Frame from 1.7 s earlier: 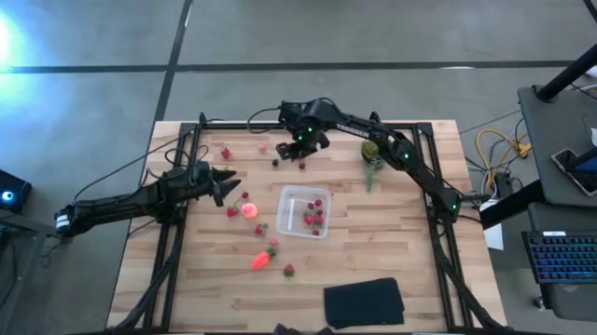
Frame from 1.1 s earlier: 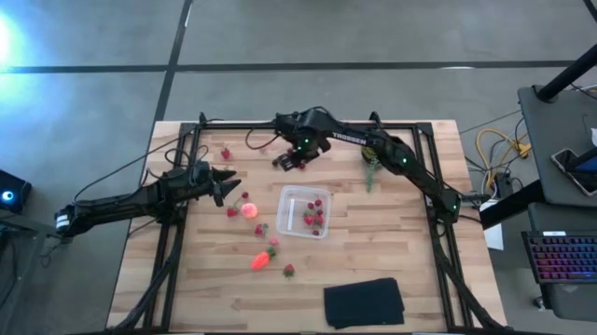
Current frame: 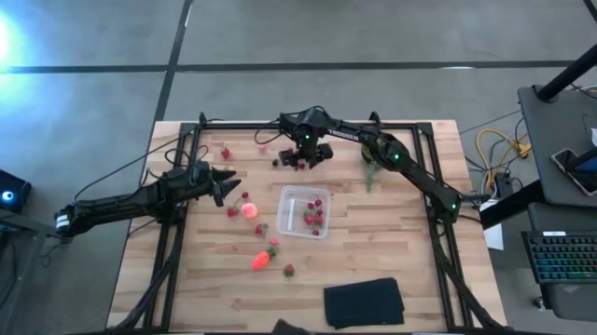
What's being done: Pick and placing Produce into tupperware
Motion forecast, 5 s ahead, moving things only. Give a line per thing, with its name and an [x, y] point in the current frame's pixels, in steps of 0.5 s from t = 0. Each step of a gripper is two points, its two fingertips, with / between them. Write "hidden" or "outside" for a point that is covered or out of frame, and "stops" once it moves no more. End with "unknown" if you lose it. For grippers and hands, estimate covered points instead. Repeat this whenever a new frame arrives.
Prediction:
robot's right gripper: [295, 171]/[309, 169] [292, 170]/[305, 171] [297, 169]/[306, 171] [296, 167]/[304, 170] [295, 166]/[302, 169] [294, 167]/[298, 169] [295, 167]/[300, 169] [300, 157]/[309, 161] [297, 156]/[306, 159] [299, 161]/[307, 164] [298, 163]/[307, 166]

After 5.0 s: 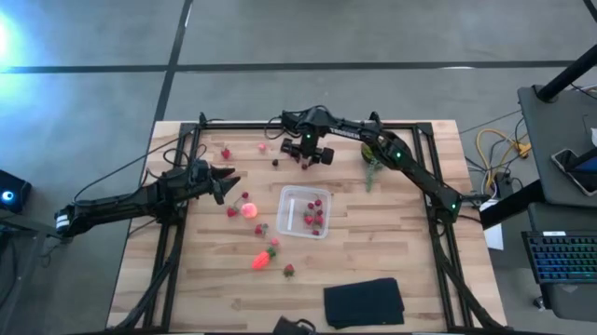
dark red cherry: [304, 167] [302, 166] hidden hidden hidden hidden [312, 211] stops
robot's right gripper: [298, 163]/[307, 166] [298, 166]/[304, 167] [299, 167]/[303, 168] [288, 184]/[293, 184] [296, 209]/[303, 208] [285, 226]/[299, 220] [281, 270]/[295, 264] [283, 270]/[299, 267] [283, 271]/[298, 268] stops

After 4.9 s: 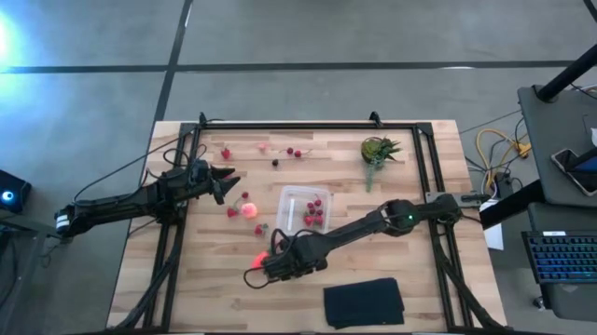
robot's right gripper: [287, 273]/[296, 271] [279, 255]/[287, 253] [292, 222]/[300, 219] [289, 219]/[303, 213] [290, 177]/[302, 170] [298, 152]/[303, 141] [299, 161]/[301, 149] [300, 164]/[303, 152] [295, 161]/[297, 149] stops

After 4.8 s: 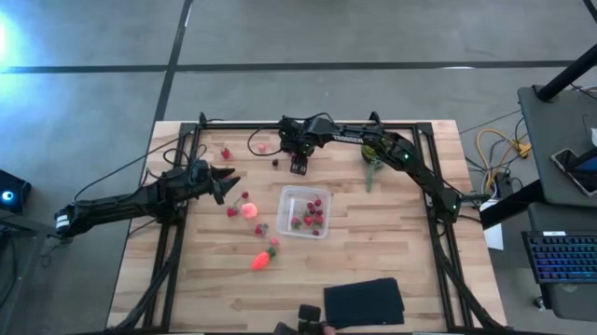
robot's right gripper: [296, 160]/[298, 153] [297, 157]/[298, 151] [292, 155]/[293, 150] [289, 193]/[291, 187] [290, 202]/[294, 197] [291, 203]/[302, 195] [283, 172]/[290, 161] [292, 158]/[296, 147] [289, 156]/[292, 145] [288, 159]/[292, 148] [287, 154]/[291, 144]

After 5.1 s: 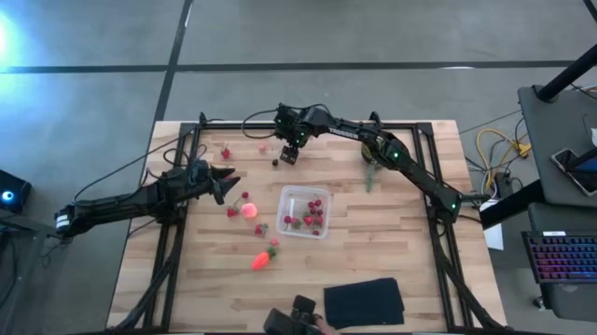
robot's right gripper: [287, 154]/[291, 144] [286, 155]/[291, 146] [286, 154]/[290, 149] [287, 153]/[290, 148] [284, 143]/[287, 140] [295, 183]/[298, 179] [302, 210]/[306, 205] [288, 197]/[297, 187] [268, 175]/[279, 170] [273, 163]/[281, 152] [293, 229]/[303, 217]

